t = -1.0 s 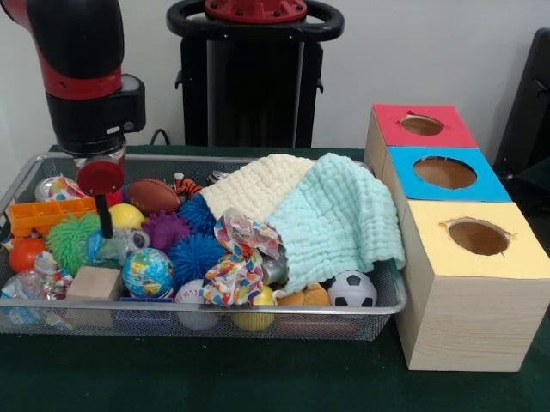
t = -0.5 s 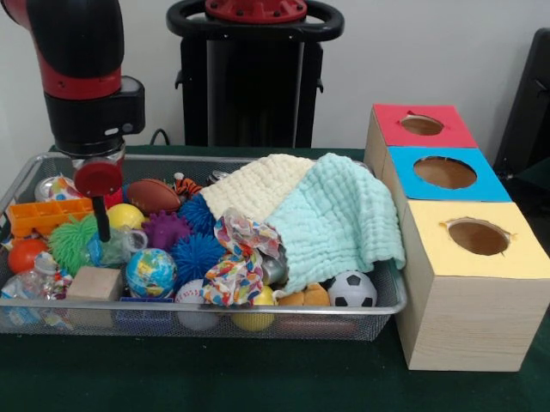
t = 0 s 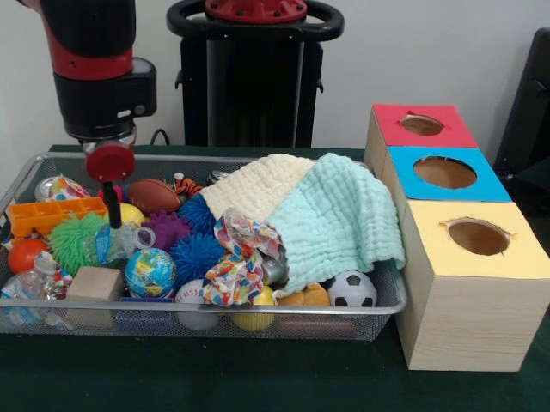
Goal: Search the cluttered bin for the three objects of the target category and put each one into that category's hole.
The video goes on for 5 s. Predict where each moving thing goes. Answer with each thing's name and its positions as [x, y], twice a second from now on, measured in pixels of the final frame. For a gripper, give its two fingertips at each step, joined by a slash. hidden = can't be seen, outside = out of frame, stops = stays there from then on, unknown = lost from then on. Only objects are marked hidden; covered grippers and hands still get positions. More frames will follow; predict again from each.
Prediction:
crushed clear plastic bottle with blue label: [114, 243] [114, 242] [114, 243] [114, 242] [120, 243] [115, 246] [118, 246] [120, 253] [116, 257] stops
gripper: [109, 222]/[103, 205] [111, 212]/[104, 195] [108, 215]/[103, 198] [126, 229]/[122, 212] [148, 239]/[144, 222] [142, 247]/[139, 230] [145, 247]/[142, 230] [146, 242]/[146, 242] [144, 251]/[144, 251] [141, 250]/[141, 250] [140, 252]/[134, 235]

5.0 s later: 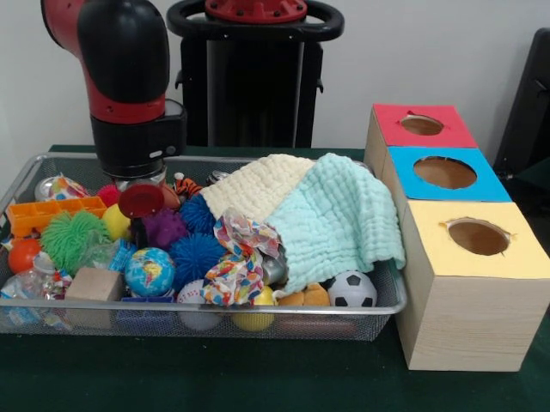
crushed clear plastic bottle with blue label: [119, 257] [116, 257] [111, 257] [109, 258] [109, 260] [109, 261] [109, 261] [108, 260] [101, 230] [94, 184] [117, 149]
gripper: [140, 252]/[134, 235] [132, 252]/[126, 234] [102, 263]/[97, 245] [102, 269]/[96, 251] [101, 271]/[95, 253] [102, 276]/[95, 258] [100, 273]/[96, 261] [100, 273]/[96, 260] [97, 244]/[91, 233] [86, 192]/[78, 182] [108, 156]/[97, 148]

